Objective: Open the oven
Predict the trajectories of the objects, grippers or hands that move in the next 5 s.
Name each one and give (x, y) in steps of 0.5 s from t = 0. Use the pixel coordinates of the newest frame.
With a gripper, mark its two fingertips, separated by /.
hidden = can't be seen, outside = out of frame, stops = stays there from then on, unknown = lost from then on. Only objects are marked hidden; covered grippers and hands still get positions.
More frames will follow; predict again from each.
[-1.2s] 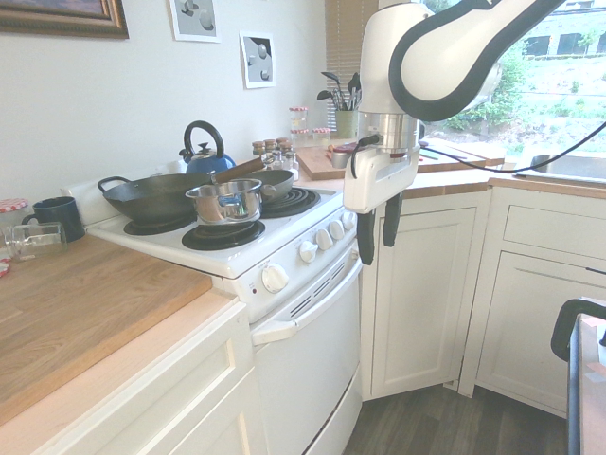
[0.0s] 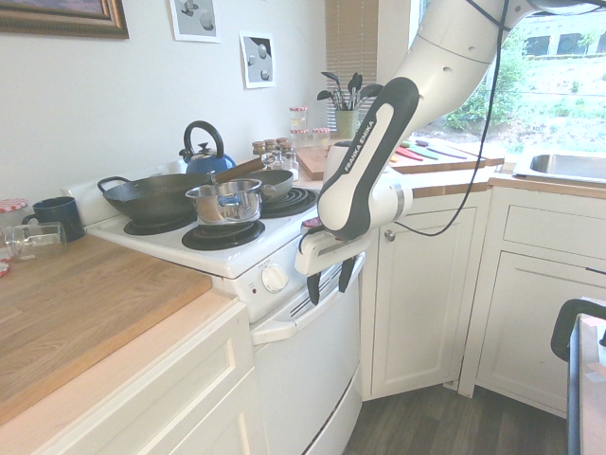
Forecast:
white oven door: (312, 354) (312, 354) (312, 354) (312, 354) (314, 355) (324, 363) (322, 362) (317, 358) (312, 354) (329, 366) (350, 377)
robot gripper: (315, 305)/(342, 292) (310, 296)/(334, 281) (305, 287)/(327, 270) (309, 312)/(330, 295) (314, 321)/(335, 303) (344, 331)/(362, 310) (338, 328)/(356, 308) (321, 321)/(340, 302) (305, 315)/(325, 297) (349, 344)/(366, 323) (393, 358)/(407, 336)

